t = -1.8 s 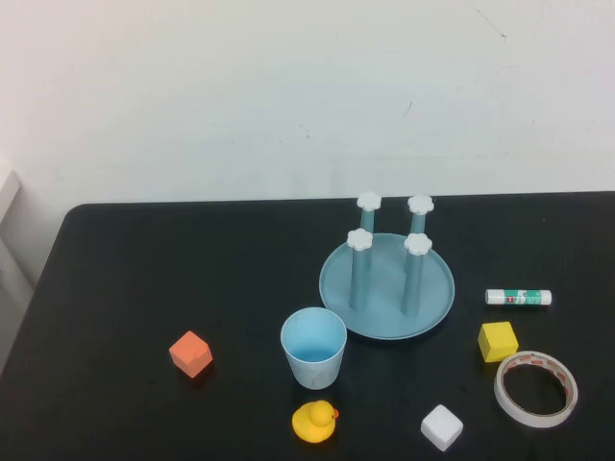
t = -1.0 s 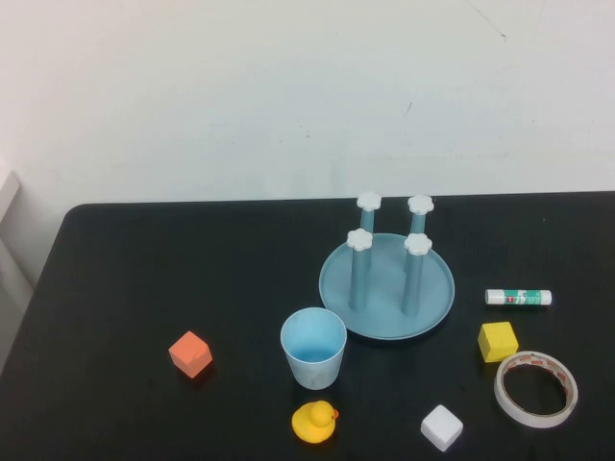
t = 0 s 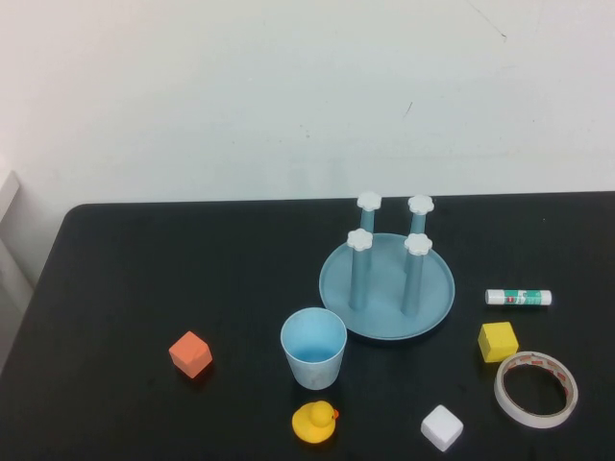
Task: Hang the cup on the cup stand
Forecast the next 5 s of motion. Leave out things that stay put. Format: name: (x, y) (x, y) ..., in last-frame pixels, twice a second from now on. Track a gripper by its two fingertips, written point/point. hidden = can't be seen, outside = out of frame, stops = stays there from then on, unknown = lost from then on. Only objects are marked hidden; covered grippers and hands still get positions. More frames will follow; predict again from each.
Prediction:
light blue plastic cup: (313, 348) (313, 348) (313, 348) (313, 348) (313, 348) (314, 348) (320, 350) (322, 353) (288, 312) (188, 282) (77, 341)
robot's right gripper: outside outside outside (555, 340)/(555, 340) (336, 368)/(350, 354) (309, 321)/(333, 303) (326, 336)/(350, 319) (333, 354)/(344, 348) (313, 310)/(315, 308) (192, 229)/(194, 227) (84, 279)/(85, 276)

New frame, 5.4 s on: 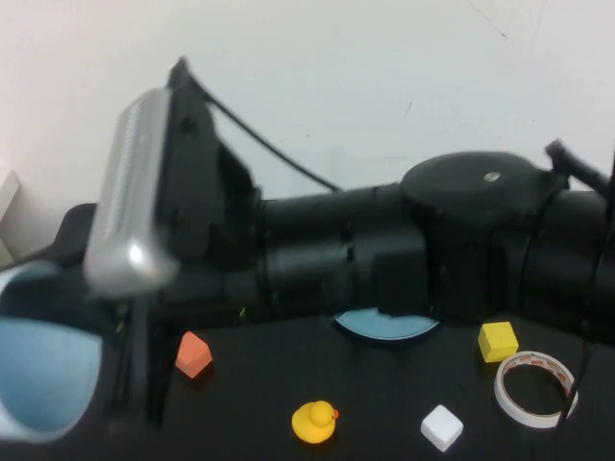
light blue plastic cup: (14, 352) (4, 399) (2, 411) (31, 405) (77, 211) (237, 150) (327, 146) (362, 182) (362, 222) (351, 248) (345, 262)
robot's left gripper: outside outside outside outside/(7, 347) (63, 141)/(133, 182) (243, 72)/(285, 109) (344, 120)/(374, 152) (373, 140)/(401, 167) (380, 188)/(399, 221) (371, 218)/(389, 253) (353, 162)/(368, 186)
robot's right gripper: outside outside (22, 447)/(27, 370) (284, 449)/(277, 389) (528, 410)/(528, 409) outside outside outside outside outside outside

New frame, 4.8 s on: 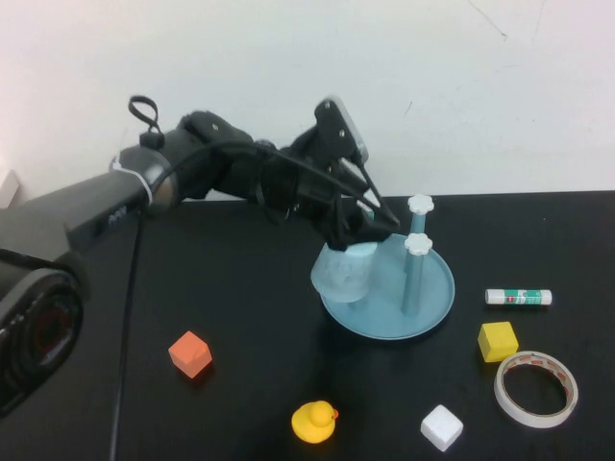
light blue plastic cup: (345, 262) (349, 262) (359, 263) (358, 264) (350, 263) (358, 264) (357, 264) stops
robot's left gripper: (368, 193)/(387, 230) (283, 104)/(285, 105) outside outside outside outside outside outside outside outside outside

